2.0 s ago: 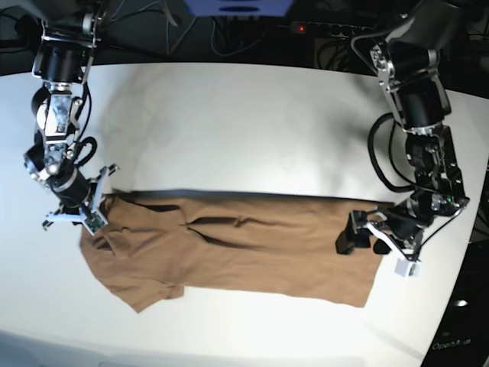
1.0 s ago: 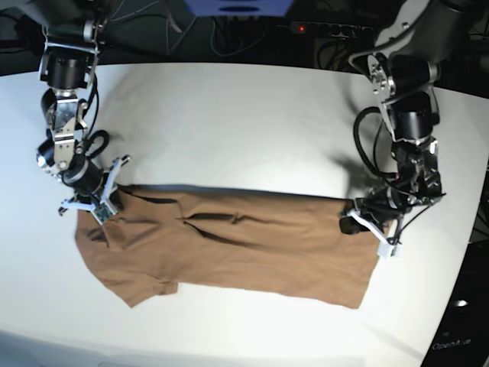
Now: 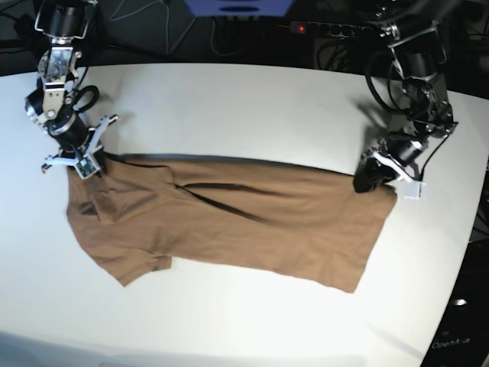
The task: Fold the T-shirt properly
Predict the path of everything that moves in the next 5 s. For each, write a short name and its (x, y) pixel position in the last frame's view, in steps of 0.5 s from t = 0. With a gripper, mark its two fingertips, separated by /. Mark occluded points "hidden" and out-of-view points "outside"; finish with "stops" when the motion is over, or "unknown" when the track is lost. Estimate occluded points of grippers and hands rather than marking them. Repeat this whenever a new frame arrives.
brown T-shirt: (219, 219) (214, 215) (213, 215) (213, 215) (213, 215) (212, 216) (212, 204) (215, 180) (217, 163) (219, 157) (219, 155)
robot's left gripper: (360, 172)/(359, 172) (386, 136)/(385, 136) (409, 202)/(407, 201) (335, 217)/(333, 216) (365, 197)/(364, 196) (359, 196)/(357, 196) (363, 168)/(361, 167) (366, 145)/(364, 144) (376, 130)/(374, 130) (377, 121)/(375, 120) (377, 121)/(375, 121)
robot's right gripper: (104, 170)/(101, 172) (105, 160)/(102, 162) (106, 162)/(103, 164) (106, 165)/(103, 166) (106, 164)/(103, 166) (106, 163)/(103, 165) (97, 162)/(94, 164) (91, 136)/(88, 137) (96, 114)/(93, 115) (78, 131)/(75, 133) (94, 122)/(74, 134)

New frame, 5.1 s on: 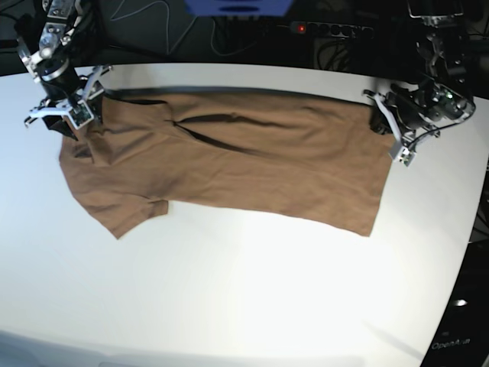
brown T-shirt: (219, 155) (219, 155) (221, 155) (222, 155) (222, 155) (222, 155) (222, 155) (227, 153) (236, 151) (241, 151) (241, 151)
robot's left gripper: (377, 121)/(375, 120) (379, 121)/(378, 120) (379, 121)/(378, 120) (379, 121)/(378, 120) (379, 121)/(378, 120) (379, 121)/(378, 120) (379, 120)/(378, 119) (379, 119)/(378, 118) (391, 123)/(390, 123) (397, 194)/(396, 193) (405, 196)/(379, 185)
robot's right gripper: (95, 126)/(74, 138) (91, 131)/(81, 136) (85, 155)/(83, 156) (88, 189)/(86, 190) (69, 165)/(67, 166) (97, 152)/(96, 153) (138, 162)/(136, 163) (113, 190)/(111, 191) (83, 208)/(81, 209) (86, 219)/(72, 226) (99, 220)/(80, 227)

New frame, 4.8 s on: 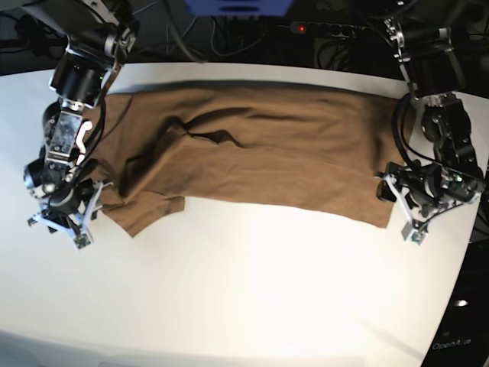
robot's left gripper: (404, 200)/(382, 191) (413, 197)/(387, 186) (413, 190)/(387, 179) (412, 190)/(385, 180) (416, 181)/(390, 170) (416, 180)/(389, 169) (403, 180)/(386, 173) (410, 216)/(385, 210) (417, 217)/(393, 214) (422, 216)/(398, 213) (428, 225)/(392, 221)
robot's right gripper: (91, 218)/(72, 225) (113, 218)/(93, 226) (135, 222)/(117, 230) (136, 222)/(118, 230) (141, 226)/(124, 232) (131, 226)/(129, 226) stops

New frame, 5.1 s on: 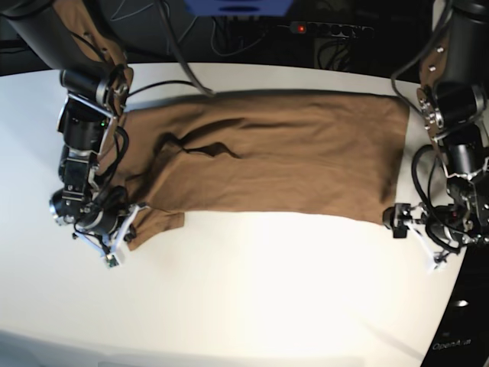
brown T-shirt: (248, 158) (248, 158) (248, 158) (248, 158) (247, 155) (246, 153) (246, 151) (243, 147) (238, 136) (235, 127) (234, 124)
robot's left gripper: (423, 219)/(388, 216) (402, 219)/(368, 218) (380, 221)/(359, 220) (372, 216)/(368, 216) (374, 215)/(372, 215) (375, 212)/(374, 212) (380, 210)/(378, 210) (385, 202)/(383, 202) (400, 175)/(398, 175) (394, 168)/(393, 167) (393, 167)/(391, 167)
robot's right gripper: (130, 225)/(129, 226) (130, 225)/(129, 226) (130, 225)/(129, 226) (130, 225)/(129, 226) (111, 215)/(110, 216) (109, 207)/(108, 207) (106, 215)/(105, 215) (99, 204)/(98, 204) (97, 183)/(95, 184) (87, 174)/(86, 175) (97, 147)/(96, 148)

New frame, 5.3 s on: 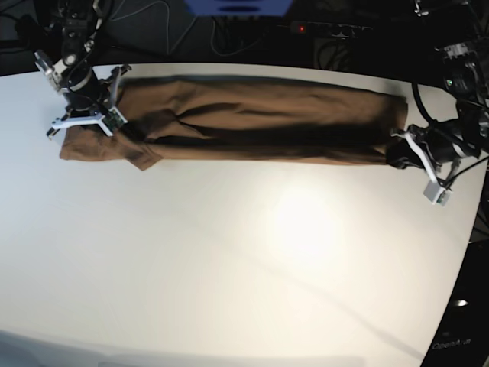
brown T-shirt: (233, 122) (229, 115) (228, 110) (228, 104) stops
robot's left gripper: (391, 160)/(389, 159) (392, 153)/(391, 152) (391, 144)/(389, 143) (400, 136)/(398, 135) (399, 136)/(397, 135) (399, 135)/(397, 134) (366, 117)/(364, 116) (395, 113)/(393, 112) (383, 112)/(381, 111) (381, 114)/(379, 112) (377, 113)/(375, 112)
robot's right gripper: (106, 134)/(105, 135) (81, 138)/(80, 139) (95, 113)/(93, 114) (89, 103)/(88, 103) (76, 99)/(75, 100) (77, 96)/(76, 96) (87, 93)/(86, 93) (79, 102)/(78, 103) (81, 100)/(71, 103) (51, 116)/(50, 116) (51, 129)/(50, 129)

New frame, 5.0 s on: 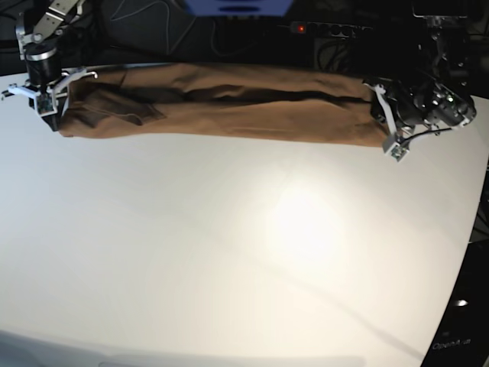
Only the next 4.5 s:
brown T-shirt: (225, 102) (225, 103) (225, 104) (225, 104) (225, 105) (226, 111) (204, 138) (182, 162) stops
robot's left gripper: (377, 113)/(375, 112) (378, 117)/(377, 116) (382, 139)/(372, 132) (375, 132)/(374, 131) (372, 129)/(370, 128) (370, 131)/(368, 130) (340, 149)/(339, 148) (316, 172)/(314, 171) (312, 174)/(310, 173) (312, 174)/(310, 173)
robot's right gripper: (51, 129)/(50, 129) (57, 122)/(56, 122) (56, 132)/(55, 132) (70, 128)/(69, 128) (75, 127)/(75, 127) (93, 121)/(92, 122) (70, 145)/(69, 145) (39, 174)/(39, 175) (42, 194)/(42, 194) (68, 209)/(67, 209)

